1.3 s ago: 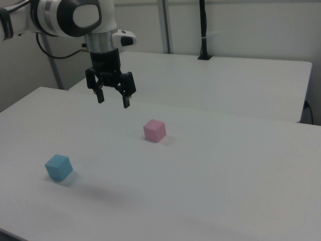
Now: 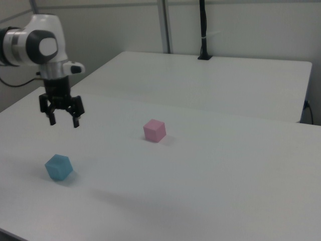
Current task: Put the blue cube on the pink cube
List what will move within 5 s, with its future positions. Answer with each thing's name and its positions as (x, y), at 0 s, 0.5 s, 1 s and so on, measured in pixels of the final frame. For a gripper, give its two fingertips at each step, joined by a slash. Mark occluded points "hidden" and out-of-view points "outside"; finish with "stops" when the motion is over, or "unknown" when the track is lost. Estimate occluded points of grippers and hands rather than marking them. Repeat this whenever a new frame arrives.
blue cube: (59, 168) (59, 168) (59, 168) (68, 151) (82, 125) (105, 111) (140, 116) (153, 117) stops
gripper: (76, 127)/(55, 125) (60, 152)/(41, 151) (67, 164)/(48, 163) (64, 166)/(52, 165) (74, 129)/(61, 128) (112, 106)/(100, 105) (150, 117)/(139, 115) (160, 117)/(149, 115) (159, 119)/(148, 117) (159, 118)/(145, 116) (155, 116)/(138, 112)

